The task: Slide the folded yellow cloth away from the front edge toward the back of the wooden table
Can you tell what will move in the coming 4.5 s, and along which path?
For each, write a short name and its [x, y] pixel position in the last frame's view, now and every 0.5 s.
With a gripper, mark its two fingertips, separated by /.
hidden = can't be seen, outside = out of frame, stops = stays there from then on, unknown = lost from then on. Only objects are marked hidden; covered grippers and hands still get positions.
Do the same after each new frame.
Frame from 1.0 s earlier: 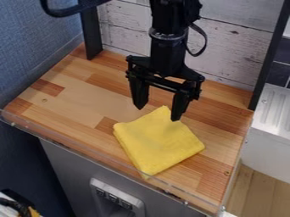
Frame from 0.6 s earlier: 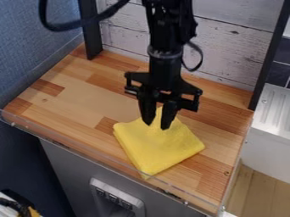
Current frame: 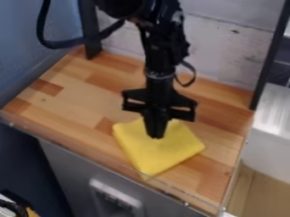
folded yellow cloth: [157, 141] [157, 141] [159, 140] [164, 131] [169, 122] [169, 120] stops
black robot gripper: [153, 138]/[159, 139] [150, 142]/[155, 142] [151, 146]/[156, 146] [155, 135]/[160, 135] [159, 123]/[164, 124] [138, 96]/[158, 101] [117, 78]/[146, 85] [94, 73]/[124, 81] [72, 69]/[101, 78] [54, 65]/[83, 75]

